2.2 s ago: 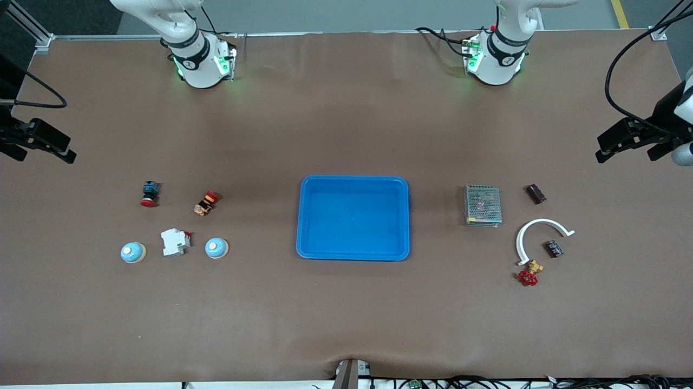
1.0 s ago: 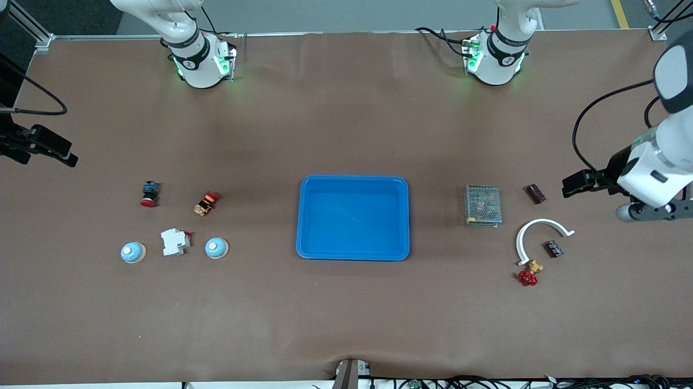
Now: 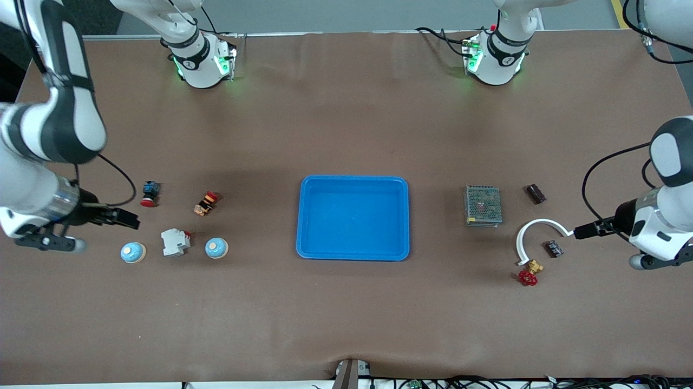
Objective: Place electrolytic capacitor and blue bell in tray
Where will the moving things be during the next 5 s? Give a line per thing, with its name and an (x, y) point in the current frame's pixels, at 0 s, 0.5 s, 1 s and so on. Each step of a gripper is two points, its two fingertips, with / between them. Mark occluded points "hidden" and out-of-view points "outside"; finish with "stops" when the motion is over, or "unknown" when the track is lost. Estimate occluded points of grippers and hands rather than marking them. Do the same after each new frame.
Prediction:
blue bell: (217, 247) (217, 247) (217, 247) (217, 247) (217, 247) (217, 247) (219, 248) (234, 239) (268, 212) (299, 192) (315, 192)
robot's left gripper: (577, 236)/(611, 228) (570, 254)/(601, 244) (559, 259)/(587, 249) (553, 258)/(579, 247) (549, 259)/(574, 248) (545, 258)/(570, 247) (541, 257)/(566, 246) (540, 257)/(564, 246) (541, 256)/(561, 247) (545, 254)/(554, 250) (551, 258)/(560, 254)
robot's right gripper: (105, 223)/(137, 226) (153, 250)/(183, 252) (190, 253)/(218, 257) (196, 250)/(224, 254) (198, 248)/(225, 252) (200, 246)/(227, 249) (208, 247)/(227, 249) (223, 239)/(242, 243) (262, 203)/(281, 210) (294, 181)/(313, 189) (312, 185)/(329, 193)

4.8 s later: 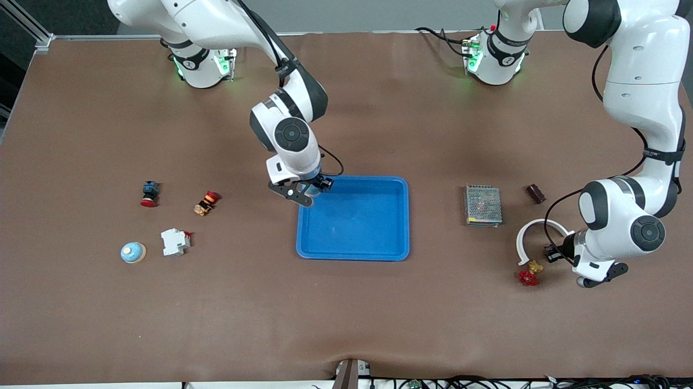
black electrolytic capacitor: (553, 251) (566, 252) (558, 245) (513, 241) (454, 229) (408, 212) hidden hidden hidden hidden hidden
robot's left gripper: (547, 255)/(556, 251) (559, 256)/(569, 251) (561, 247)/(570, 241) (514, 244)/(522, 236) (451, 228)/(459, 219) (408, 211)/(416, 202) (381, 205)/(387, 196) (371, 204)/(378, 195) (377, 203)/(384, 195) stops
robot's right gripper: (304, 180)/(322, 188) (314, 191)/(331, 198) (314, 190)/(335, 200) (312, 188)/(338, 200) (255, 218)/(284, 223) (198, 233)/(230, 236) (159, 237)/(190, 237) (112, 245)/(145, 242) (106, 246)/(137, 244) (114, 250)/(143, 250) (116, 256)/(145, 255)

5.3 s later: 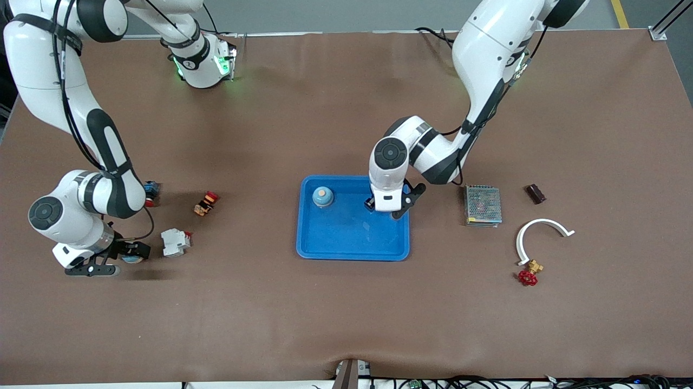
blue bell: (132, 252) (132, 252) (132, 252) (132, 252) (132, 253) (148, 255) (202, 254) (264, 246) (305, 238) (316, 232) (319, 229)
robot's left gripper: (375, 206)/(389, 190) (399, 210)/(423, 191) (480, 218)/(508, 200) (552, 216)/(583, 202) (593, 208)/(625, 198) (577, 209)/(606, 199) (553, 202)/(577, 189) (539, 204)/(562, 190) (533, 204)/(555, 190) (532, 204)/(552, 190) (527, 204)/(547, 191)
robot's right gripper: (116, 257)/(145, 256) (114, 257)/(143, 256) (115, 257)/(144, 256) (119, 257)/(144, 257) (124, 257)/(145, 256) (122, 262)/(143, 261) (203, 256)/(223, 261) (268, 240)/(287, 248) (294, 238)/(312, 247) (305, 230)/(322, 240) (308, 227)/(325, 237)

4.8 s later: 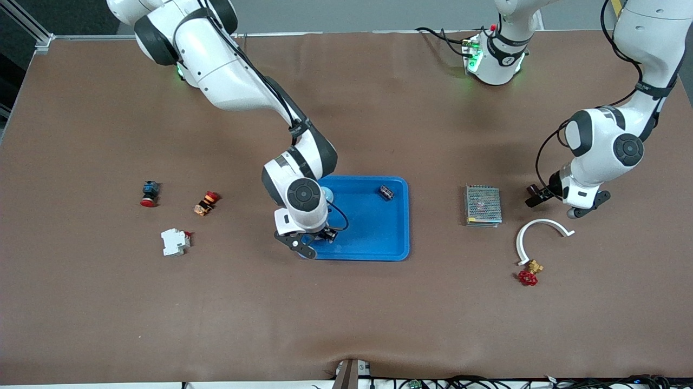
dark brown electrolytic capacitor: (535, 193) (535, 193) (535, 194) (534, 194) (534, 195) (535, 196) (494, 206) (426, 209) (397, 211) (383, 221) (382, 223)
robot's left gripper: (529, 204)/(549, 191) (526, 204)/(546, 191) (526, 203)/(544, 192) (530, 201)/(538, 196) (534, 202)/(541, 197) (536, 203)/(544, 196) (496, 215)/(502, 206) (425, 216)/(430, 206) (395, 218)/(401, 209) (382, 228)/(388, 220) (381, 230)/(386, 222)
robot's right gripper: (308, 227)/(325, 237) (309, 226)/(325, 237) (307, 224)/(329, 237) (305, 223)/(329, 237) (285, 226)/(311, 241) (245, 242)/(274, 254) (230, 247)/(261, 256) (200, 258)/(233, 262) (140, 271)/(175, 270) (73, 234)/(115, 233) (35, 193)/(78, 195)

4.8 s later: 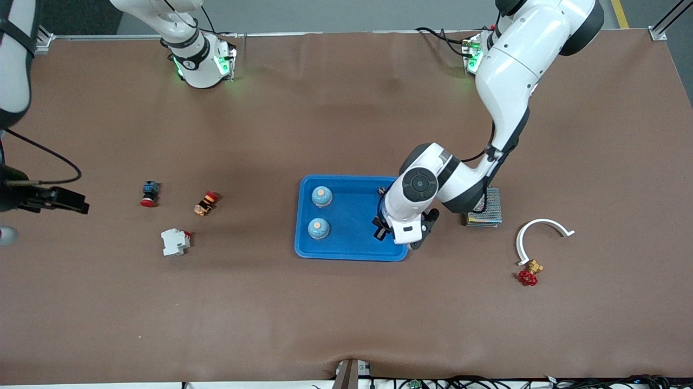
robot's left gripper: (380, 231)/(386, 223) (379, 229)/(384, 221) (379, 229)/(384, 220) (378, 238)/(392, 216) (411, 246)/(428, 221) (494, 251)/(517, 227) (571, 243)/(601, 229) (608, 232)/(644, 226) (618, 222)/(660, 216) (597, 190)/(643, 187) (572, 162)/(617, 159)
robot's right gripper: (44, 210)/(87, 211) (29, 172)/(73, 174) (24, 145)/(69, 147) (28, 143)/(71, 147) (23, 136)/(66, 141) (25, 134)/(68, 139) (29, 135)/(72, 139) (30, 135)/(73, 139) (29, 136)/(72, 140) (26, 137)/(69, 141) (8, 134)/(54, 138)

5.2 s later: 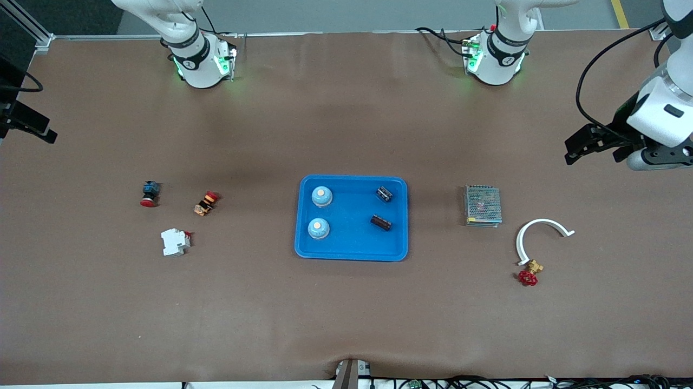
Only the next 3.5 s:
robot's left gripper: (569, 162)/(612, 159) (598, 159)/(643, 157) (595, 155)/(640, 153) stops

